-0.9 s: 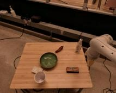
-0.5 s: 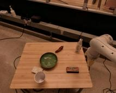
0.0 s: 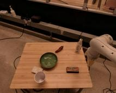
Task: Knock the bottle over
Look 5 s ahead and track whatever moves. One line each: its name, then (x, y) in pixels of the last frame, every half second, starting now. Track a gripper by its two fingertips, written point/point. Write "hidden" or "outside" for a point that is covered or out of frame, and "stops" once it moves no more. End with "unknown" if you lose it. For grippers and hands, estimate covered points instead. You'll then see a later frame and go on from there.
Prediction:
robot's right gripper: (89, 67)/(86, 56) (89, 67)/(86, 56) (89, 67)/(86, 56) (89, 67)/(86, 56) (93, 65)/(91, 55) (99, 61)/(99, 50) (100, 57)/(99, 47) (95, 53)/(94, 43) (92, 50)/(91, 41) (92, 50)/(91, 41) (92, 49)/(91, 40)

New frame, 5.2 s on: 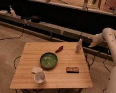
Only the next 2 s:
robot's right gripper: (90, 48)/(89, 39) (86, 44)/(85, 41) (86, 44)/(86, 44) (86, 44)/(86, 44) (84, 44)/(84, 43)

